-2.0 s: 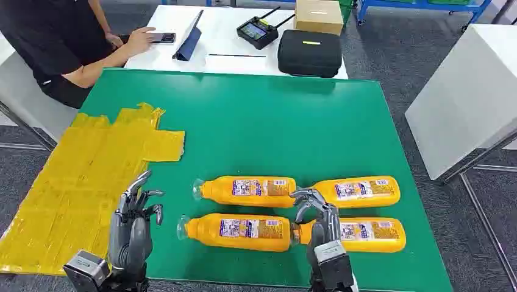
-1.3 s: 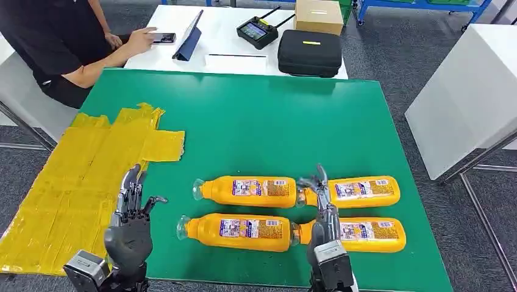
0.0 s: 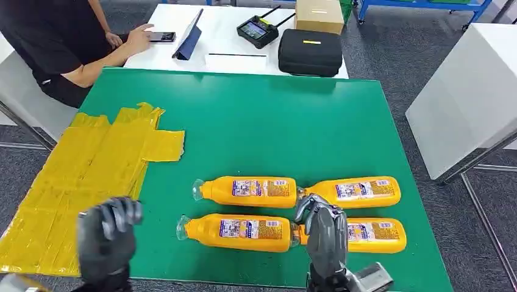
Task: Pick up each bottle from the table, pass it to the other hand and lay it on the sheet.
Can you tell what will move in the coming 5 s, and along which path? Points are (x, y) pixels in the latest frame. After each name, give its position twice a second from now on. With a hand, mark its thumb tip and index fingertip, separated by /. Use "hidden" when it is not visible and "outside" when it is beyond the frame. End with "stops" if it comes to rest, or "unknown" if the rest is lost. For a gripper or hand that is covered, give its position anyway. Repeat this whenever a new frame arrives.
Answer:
orange juice bottle: (351, 235) (351, 235) (351, 235) (351, 235) (351, 235) (351, 235) (351, 235) (345, 222) (342, 218) (337, 198) (307, 173)
orange juice bottle: (351, 193) (351, 193) (351, 193) (351, 193) (351, 193) (351, 193) (351, 193) (342, 184) stops
left robot hand: (90, 216)/(105, 206) (47, 219)/(68, 202) (37, 230)/(70, 169) (38, 221)/(69, 165) (51, 214)/(81, 163) (61, 209)/(91, 161) (69, 201)/(98, 156) (79, 190)/(108, 147) (84, 183)/(113, 142) (103, 185)/(122, 145) (139, 190)/(143, 142)
right robot hand: (307, 229)/(296, 217) (315, 238)/(306, 202) (289, 240)/(331, 177) (339, 235)/(368, 178) (363, 253)/(380, 203) (368, 258)/(380, 213) (359, 249)/(371, 208) (346, 239)/(356, 202) (342, 235)/(352, 205) (341, 227)/(353, 188) (311, 210)/(326, 166)

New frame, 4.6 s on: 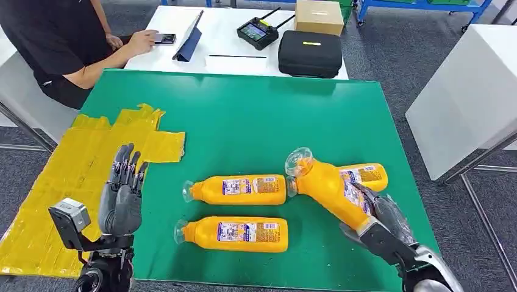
orange juice bottle: (335, 193) (301, 168) (266, 143) (231, 131) (177, 163) (160, 171) (148, 172) (116, 180) (99, 189) (103, 194) (120, 184)
left robot hand: (107, 186)/(124, 146) (147, 190)/(148, 141) (186, 194)/(173, 136) (216, 190)/(193, 136) (196, 176)/(170, 130) (185, 172)/(165, 132) (170, 169)/(147, 139) (146, 170)/(100, 156) (132, 190)/(94, 163) (135, 202)/(113, 163) (148, 201)/(126, 160)
right robot hand: (341, 225)/(353, 183) (303, 206)/(320, 162) (266, 187)/(286, 141) (236, 176)/(257, 131) (198, 204)/(205, 153) (187, 211)/(187, 158) (195, 214)/(202, 156) (218, 218)/(232, 161) (220, 227)/(237, 173) (207, 253)/(222, 200) (214, 273)/(227, 223)

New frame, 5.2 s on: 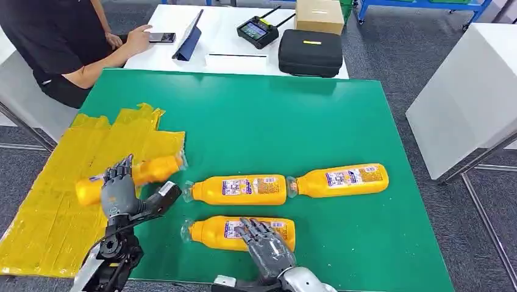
orange juice bottle: (129, 177) (133, 172) (137, 170) (138, 173) (136, 174) (136, 172) (136, 171) (136, 171) (136, 171) (136, 171) (130, 165)
orange juice bottle: (241, 234) (246, 237) (249, 235) (243, 227) (233, 212) (228, 182) (213, 166) (188, 170) (181, 177) (174, 184) (142, 170)
left robot hand: (153, 200)/(131, 156) (153, 184)/(131, 153) (149, 169)/(131, 147) (138, 161)/(129, 140) (139, 167)/(134, 141) (163, 181)/(151, 146) (181, 187)/(162, 150) (186, 183)/(166, 153) (185, 181)/(170, 152) (184, 179)/(173, 150) (165, 169)/(121, 155)
right robot hand: (222, 277)/(236, 228) (237, 268)/(253, 220) (245, 259)/(261, 214) (244, 248)/(256, 212) (244, 235)/(251, 201) (237, 218)/(250, 178) (224, 209)/(239, 165) (205, 212)/(217, 166) (197, 216)/(209, 171) (190, 220)/(202, 177) (198, 221)/(212, 167)
human hand on the left: (152, 27)/(150, 35) (155, 28)/(157, 35) (156, 32)/(161, 38) (155, 39)/(159, 45) (152, 40)/(155, 47) (148, 31)/(150, 40) (147, 26)/(147, 36) (148, 34)/(146, 45) (138, 76)/(135, 89) (129, 118)/(124, 132) (107, 147)/(99, 169)
human hand on the right: (122, 44)/(115, 49) (122, 44)/(116, 49) (122, 46)/(116, 51) (120, 52)/(113, 57) (118, 53)/(112, 59) (119, 48)/(113, 53) stops

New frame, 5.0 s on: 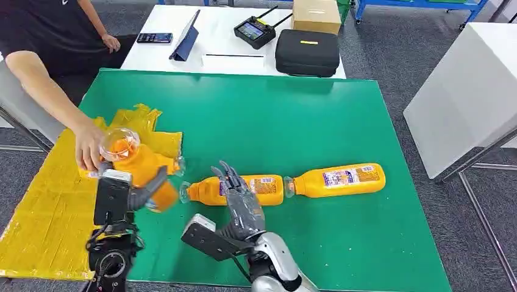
orange juice bottle: (130, 165) (117, 68) (124, 49) (125, 49) (125, 48) stops
orange juice bottle: (142, 170) (105, 169) (129, 176) (144, 150) (155, 134) (144, 147) (110, 113) (84, 61) (96, 54) (106, 48) (101, 49)
orange juice bottle: (234, 190) (234, 190) (234, 190) (234, 190) (234, 190) (234, 190) (234, 190) (231, 187) (221, 179) (211, 172) (197, 168)
left robot hand: (165, 169)/(121, 155) (137, 179)/(111, 139) (158, 185)/(143, 144) (154, 174)/(135, 143) (145, 167)/(125, 142) (126, 169)/(114, 138) (122, 170)/(112, 136) (122, 172)/(115, 138) (122, 177)/(124, 144) (129, 182)/(135, 149) (163, 190)/(152, 157)
right robot hand: (198, 221)/(212, 167) (221, 215)/(242, 165) (233, 215)/(247, 173) (237, 219)/(254, 175) (241, 220)/(260, 175) (241, 213)/(255, 169) (234, 209)/(248, 169) (233, 208)/(246, 169) (231, 206)/(243, 168) (225, 205)/(237, 168) (210, 207)/(225, 168)
human hand on the left: (107, 147)/(99, 169) (103, 77)/(123, 91) (129, 69)/(141, 74) (103, 69)/(111, 75) (96, 82)/(99, 90) (130, 123)/(124, 139) (103, 107)/(102, 124) (86, 71)/(94, 86) (94, 64)/(100, 76) (99, 59)/(105, 68) (93, 57)/(107, 68)

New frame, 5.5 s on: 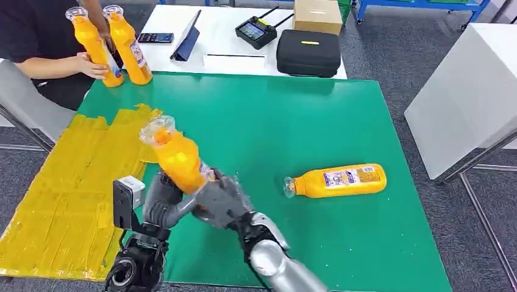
orange juice bottle: (129, 48) (129, 48) (129, 48) (133, 48) (138, 47) (139, 47) stops
orange juice bottle: (96, 49) (99, 49) (103, 49) (108, 49) (114, 48) (114, 48) (114, 48) (114, 48) (114, 49) (116, 50) (118, 50)
orange juice bottle: (183, 164) (168, 175) (154, 186) (143, 190) (135, 189) (138, 186) (156, 164) (151, 152) (130, 151) (115, 109) (100, 67)
left robot hand: (196, 198)/(170, 165) (187, 197)/(162, 166) (178, 195)/(154, 167) (170, 194)/(138, 168) (163, 196)/(126, 169) (161, 202)/(146, 164) (168, 189)/(144, 154) (155, 176)/(134, 143) (121, 179)/(121, 134) (111, 178)/(113, 135) (101, 176)/(106, 135)
right robot hand: (194, 210)/(212, 169) (182, 214)/(197, 175) (170, 219)/(182, 182) (191, 215)/(206, 173) (243, 213)/(264, 161) (327, 237)/(339, 181) (361, 247)/(373, 192) (369, 233)/(388, 182) (371, 201)/(391, 161) (359, 197)/(373, 162) (348, 193)/(355, 163)
human hand on the left: (86, 55)/(108, 68) (96, 59)/(113, 70) (105, 64)/(117, 72) (108, 64)/(118, 75) (103, 62)/(112, 77) (82, 65)/(91, 74) (92, 81)/(95, 90) (117, 117)/(110, 130) (112, 130)/(107, 150) (103, 104)/(103, 120) (95, 78)/(100, 89)

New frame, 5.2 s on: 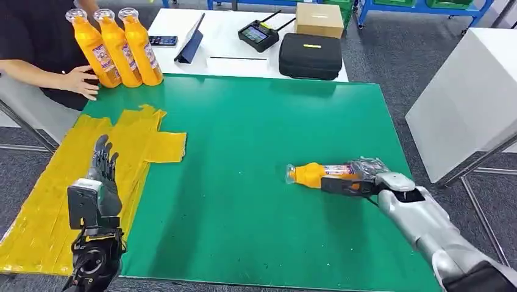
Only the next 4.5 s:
orange juice bottle: (335, 177) (307, 164) (253, 168) (203, 170) (175, 171) (157, 171) (135, 171) (114, 170) (108, 183) (113, 190)
left robot hand: (97, 176)/(103, 136) (103, 190)/(128, 159) (156, 199)/(150, 157) (184, 196)/(158, 157) (194, 197)/(172, 148) (177, 196)/(162, 143) (152, 191)/(134, 146) (127, 187)/(106, 148) (127, 199)/(115, 162) (139, 203)/(130, 163)
right robot hand: (343, 192)/(348, 163) (317, 188)/(331, 156) (258, 201)/(273, 167) (213, 211)/(229, 173) (190, 213)/(204, 172) (192, 203)/(204, 165) (203, 190)/(213, 156) (213, 177)/(222, 147) (224, 167)/(223, 142) (229, 165)/(222, 143)
human hand on the left: (91, 68)/(99, 77) (93, 84)/(89, 98) (96, 82)/(91, 96) (96, 82)/(91, 96) (96, 82)/(91, 96) (96, 82)/(91, 96) (96, 82)/(91, 96) (96, 82)/(91, 96) (97, 82)/(92, 96) (98, 81)/(95, 92)

